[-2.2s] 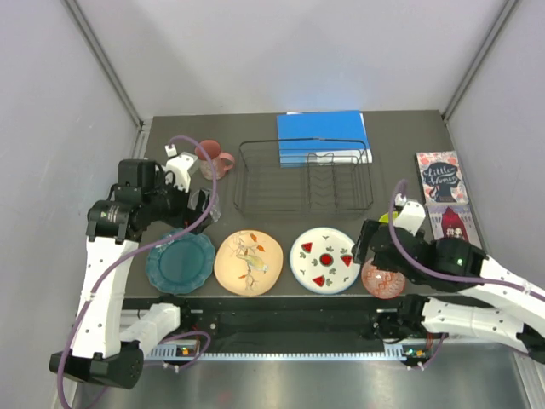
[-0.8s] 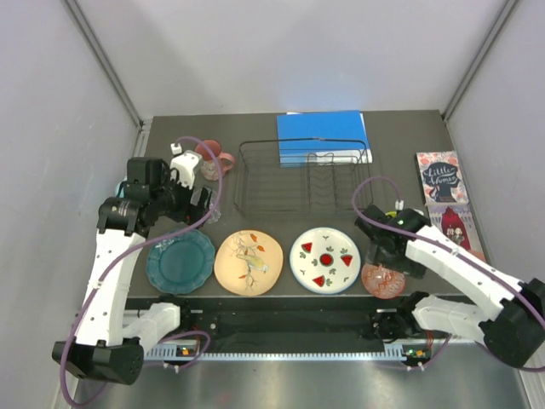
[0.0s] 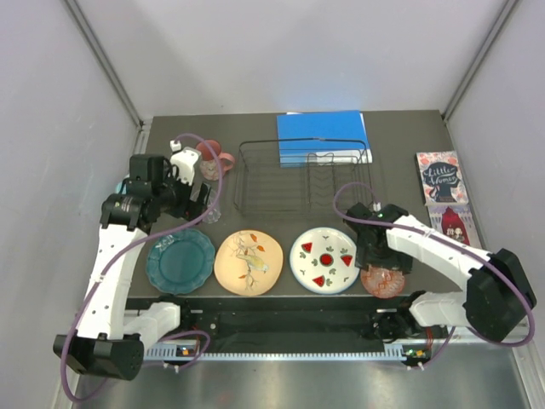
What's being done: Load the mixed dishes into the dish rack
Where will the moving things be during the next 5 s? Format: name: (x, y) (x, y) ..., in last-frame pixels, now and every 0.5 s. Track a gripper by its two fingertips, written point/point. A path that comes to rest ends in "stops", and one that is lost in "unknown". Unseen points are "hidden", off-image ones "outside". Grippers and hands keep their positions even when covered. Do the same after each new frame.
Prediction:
red and blue patterned bowl: (382, 279) (376, 265) (375, 263) (382, 273) (386, 278) (386, 278) (386, 275) (381, 265) (369, 248) stops
robot's left gripper: (178, 197)/(206, 210) (177, 193)/(206, 205) (177, 191)/(205, 203) (177, 189)/(206, 201) (178, 189)/(207, 201) (178, 187)/(207, 199) stops
robot's right gripper: (370, 268)/(403, 272) (361, 261)/(393, 266) (349, 238)/(379, 245) (365, 232)/(398, 241) (378, 261)/(412, 269) (377, 267)/(408, 272) (357, 263)/(381, 267) (365, 269)/(367, 269) (348, 242)/(349, 242) (336, 235)/(360, 239) (373, 250)/(395, 260)

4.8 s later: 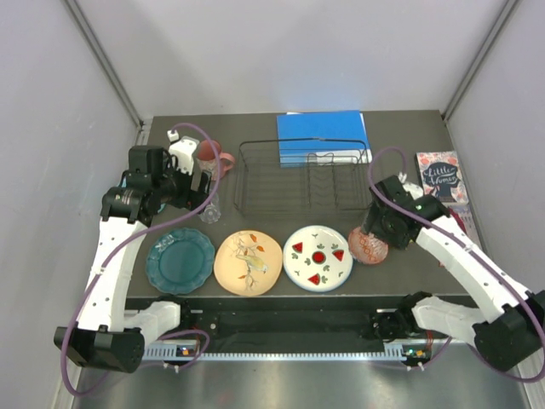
red and blue patterned bowl: (368, 245) (367, 245) (365, 244) (365, 239) (336, 183) hidden (351, 157) (350, 164) (348, 171) stops
robot's right gripper: (368, 233)/(389, 243) (371, 255)/(392, 266) (375, 257)/(378, 260) (384, 249)/(384, 249) (370, 175)/(370, 175) (385, 153)/(385, 153) (367, 158)/(367, 158) (357, 162)/(358, 162) (345, 168)/(366, 163) (387, 182)/(419, 194) (391, 232)/(415, 251)

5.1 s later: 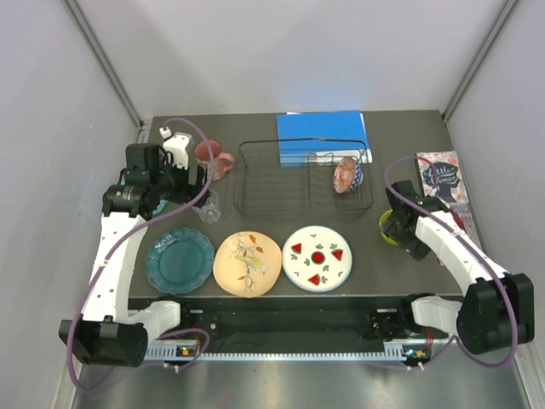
lime green bowl: (398, 228) (397, 226) (391, 217) (382, 204) hidden hidden (348, 197) hidden (350, 200) stops
robot's left gripper: (180, 186)/(209, 193) (180, 186)/(209, 193) (181, 185)/(209, 192) (181, 186)/(210, 192) (181, 186)/(209, 192) (180, 186)/(209, 193) (180, 186)/(209, 193) (180, 187)/(209, 193) (184, 193)/(212, 200) (203, 204)/(228, 213) (219, 195)/(243, 205)
robot's right gripper: (392, 237)/(415, 255) (401, 233)/(417, 250) (410, 235)/(410, 235) (405, 193)/(405, 193) (390, 188)/(390, 188) (374, 187)/(374, 187) (368, 191)/(368, 191) (356, 198)/(375, 197) (362, 190)/(391, 196) (364, 206)/(390, 213) (366, 209)/(391, 218)

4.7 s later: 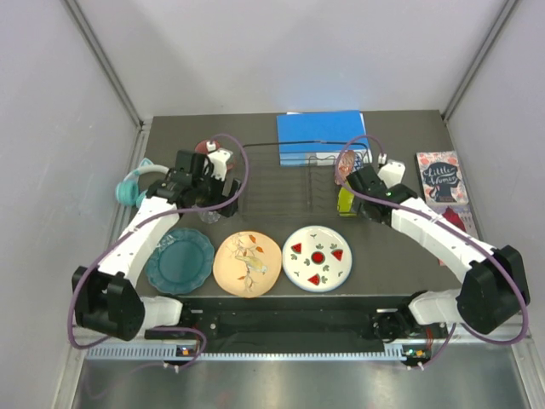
peach plate with bird design: (247, 264) (247, 264) (247, 264) (247, 264) (247, 264) (247, 264) (247, 264) (247, 264) (247, 268) (245, 279) (247, 275)
robot's left gripper: (213, 198)/(238, 208) (223, 195)/(247, 206) (218, 196)/(243, 208) (201, 210)/(225, 229) (209, 227)/(226, 251) (206, 236)/(221, 260) (205, 234)/(218, 260) (210, 236)/(219, 264) (209, 244)/(211, 273) (209, 249)/(208, 278) (200, 192)/(218, 218)
robot's right gripper: (365, 208)/(390, 216) (370, 213)/(395, 221) (373, 209)/(400, 217) (325, 211)/(348, 210) (268, 242)/(286, 229) (260, 252)/(273, 236) (259, 254)/(271, 238) (263, 258)/(277, 242) (269, 259)/(276, 252) (271, 264)/(271, 264) (269, 247)/(269, 246)

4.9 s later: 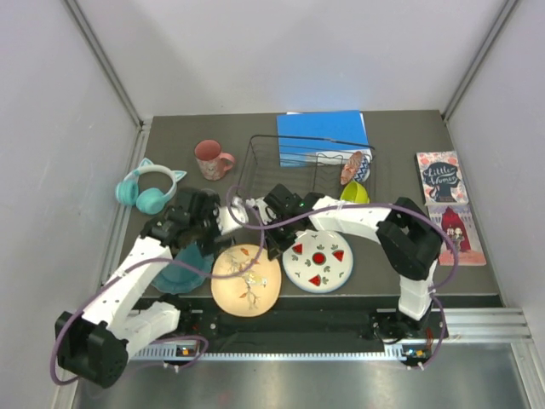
peach plate with bird design: (246, 280) (251, 258) (262, 231) (274, 200) (304, 160) hidden hidden hidden hidden hidden (339, 153)
robot's left gripper: (207, 215)/(217, 243) (197, 187)/(216, 212) (196, 209)/(208, 239) (217, 217)/(223, 247) (211, 201)/(230, 225) (221, 156)/(244, 170) (238, 154)/(260, 162) (241, 168)/(255, 175) (242, 178)/(250, 184) (242, 179)/(249, 185) (238, 176)/(245, 181)
robot's right gripper: (271, 256)/(271, 256) (264, 224)/(264, 224) (272, 210)/(272, 209) (285, 178)/(285, 178) (306, 130)/(307, 130) (340, 104)/(340, 104) (346, 100)/(346, 100) (348, 106)/(348, 106) (352, 118)/(352, 117) (339, 118)/(339, 118) (320, 131)/(320, 131)

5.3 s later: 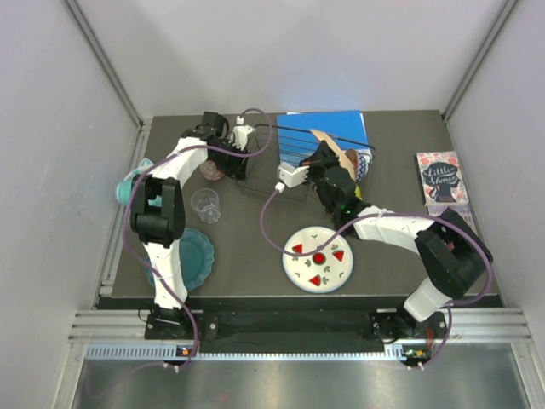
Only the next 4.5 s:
red and blue patterned bowl: (355, 166) (355, 167) (356, 170) (357, 174) (359, 177) (359, 177) (359, 177) hidden hidden hidden
lime green bowl: (348, 199) hidden (344, 206) (344, 208) stops
peach plate with bird design: (334, 155) (338, 151) (339, 152) (338, 155) (338, 157) (336, 157) (331, 158) hidden hidden (317, 176)
black wire dish rack: (302, 172) (302, 172) (304, 175) (308, 176) (310, 177) (310, 177) (310, 177) (309, 177) (307, 179) (302, 183)
robot's left gripper: (237, 174)/(245, 179) (237, 176)/(245, 180) (238, 176)/(245, 180) (244, 173)/(251, 177) (248, 169)/(254, 174) (249, 169)/(254, 174) (249, 168)/(254, 173) (247, 170)/(253, 175) (245, 175)/(250, 180) (235, 198)/(241, 202)
robot's right gripper: (323, 142)/(323, 142) (333, 139)/(333, 139) (333, 141)/(333, 141) (324, 144)/(324, 144) (328, 146)/(328, 146) (326, 148)/(326, 148) (328, 152)/(328, 152) (333, 163)/(342, 137) (339, 157)/(360, 131) (343, 175)/(375, 164)

